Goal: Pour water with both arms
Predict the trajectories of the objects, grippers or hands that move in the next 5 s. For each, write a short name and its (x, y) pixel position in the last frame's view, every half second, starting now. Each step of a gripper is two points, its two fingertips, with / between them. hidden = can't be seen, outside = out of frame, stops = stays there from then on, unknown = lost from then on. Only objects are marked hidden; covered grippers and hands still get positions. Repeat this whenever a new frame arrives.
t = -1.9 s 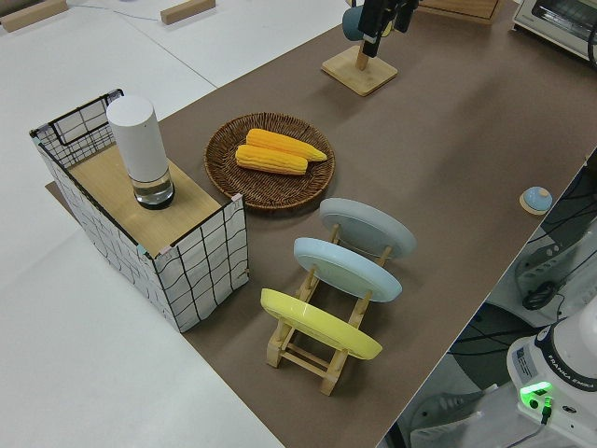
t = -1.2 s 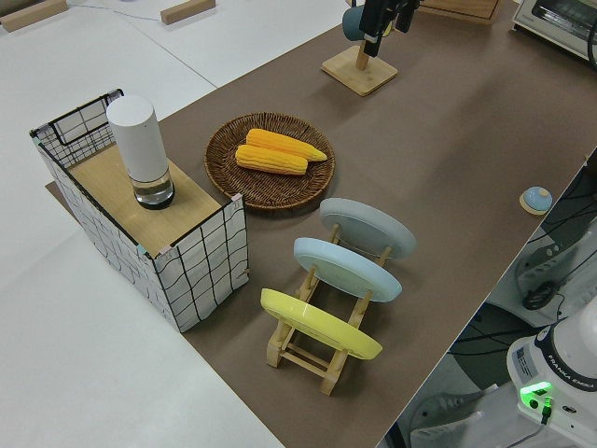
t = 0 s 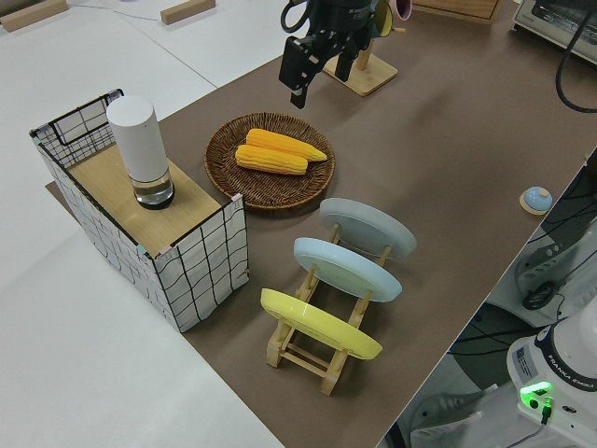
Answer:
white bottle with clear base: (142, 153) (142, 153) (142, 153) (142, 153) (142, 153) (142, 153) (142, 153) (142, 153) (138, 138) (134, 118) (129, 99)
robot's left gripper: (342, 78)/(302, 102) (278, 140)/(228, 165) (234, 179)/(178, 213) (206, 160)/(155, 195) (188, 148)/(138, 180) (175, 138)/(128, 169) (171, 149)/(126, 180) (158, 156)/(127, 178) (149, 142)/(118, 166) (145, 115)/(113, 139) (171, 84)/(142, 108)
robot's right gripper: outside outside/(434, 5) outside/(404, 13) outside/(392, 7) outside/(390, 2) outside outside outside outside outside outside

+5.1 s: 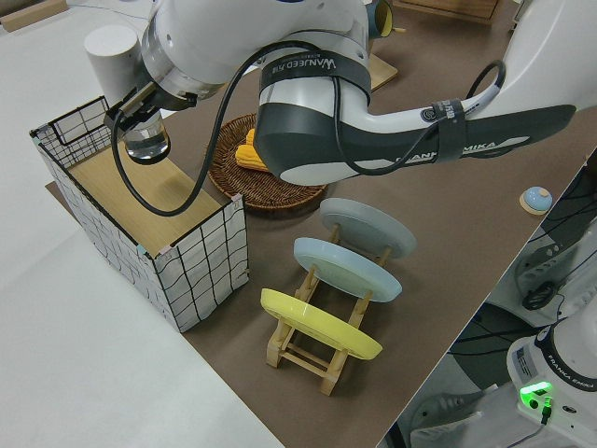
white bottle with clear base: (129, 96) (181, 72) (243, 57) (321, 57) (398, 58) (410, 65) (422, 73) (424, 75) (427, 78) (435, 83) (453, 93)
pink mug: hidden hidden (463, 22) (456, 60) (450, 97) (432, 112) (414, 126) (411, 128) (408, 130) stops
robot's left gripper: (178, 79)/(149, 103) (225, 66)/(203, 88) (292, 51)/(274, 73) (360, 52)/(346, 73) (408, 65)/(395, 84) (422, 78)/(409, 95) (433, 82)/(419, 98) (435, 83)/(422, 99) (436, 85)/(423, 101) (442, 89)/(428, 104) (461, 100)/(446, 114)
robot's right gripper: outside outside (475, 20)/(475, 22) (474, 59)/(473, 60) (458, 90)/(456, 91) (442, 113)/(440, 113) (430, 121)/(428, 121) (427, 119)/(416, 119) (436, 109)/(410, 108) (465, 61)/(436, 57) (500, 7)/(474, 7)

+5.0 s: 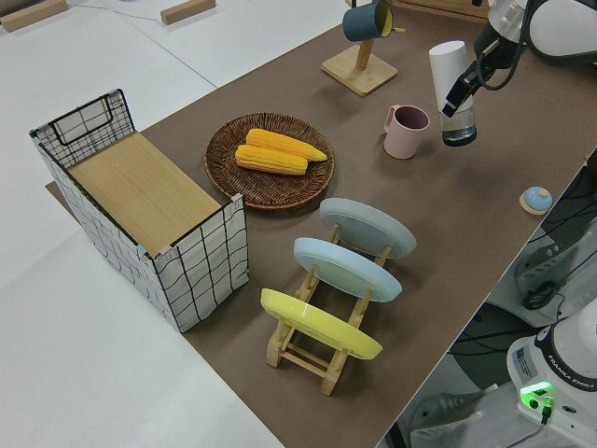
white bottle with clear base: (453, 93) (459, 107) (465, 121) (463, 130) (458, 132) (457, 131) (456, 130) (456, 125) (458, 120) stops
robot's left gripper: (461, 100)/(446, 114) (481, 114)/(465, 127) (480, 128)/(464, 141) (470, 138)/(455, 151) (469, 134)/(454, 147) (467, 133)/(452, 145) (467, 133)/(452, 145) (468, 129)/(453, 141) (470, 125)/(455, 137) stops
robot's right gripper: (500, 7)/(474, 7) outside outside outside outside outside stops

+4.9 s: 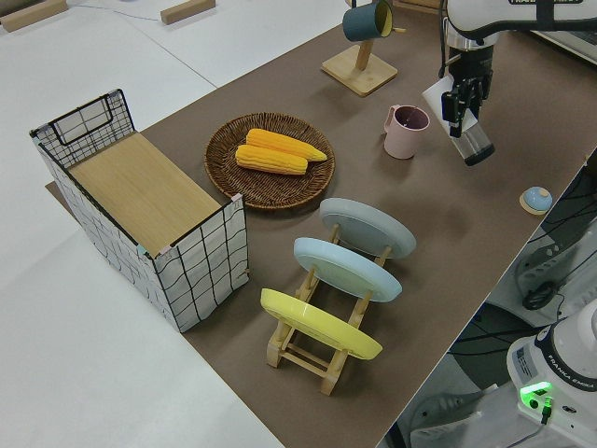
white bottle with clear base: (458, 120) (456, 119) (454, 119) (454, 120) (431, 117) (386, 92) (332, 54) (279, 29) (228, 61) (177, 92) (149, 122)
robot's left gripper: (471, 124)/(456, 136) (471, 123)/(456, 135) (465, 123)/(450, 136) (468, 127)/(453, 140) (434, 122)/(420, 136) (381, 93)/(369, 111) (343, 49)/(330, 70) (287, 22)/(270, 41) (226, 44)/(201, 63) (189, 94)/(158, 115) (163, 136)/(128, 157)

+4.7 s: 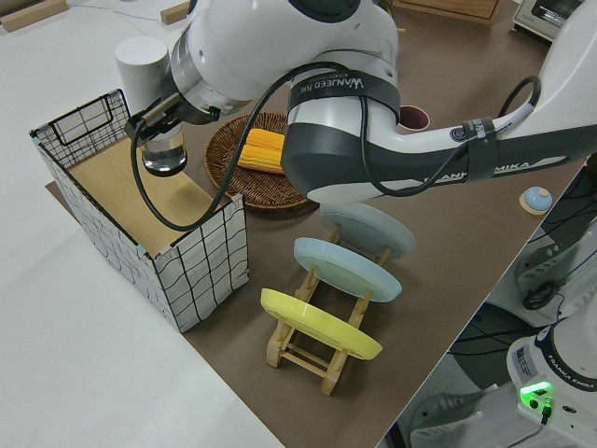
white bottle with clear base: (153, 107) (146, 134) (141, 158) (140, 162) stops
robot's left gripper: (173, 114)/(139, 135) (161, 151)/(127, 172) (160, 162)/(126, 183) (158, 166)/(126, 188) (164, 162)/(119, 192) (170, 158)/(121, 191) (193, 156)/(143, 188) (223, 159)/(176, 194) (299, 99)/(262, 132) (362, 46)/(333, 73) (415, 27)/(385, 47)

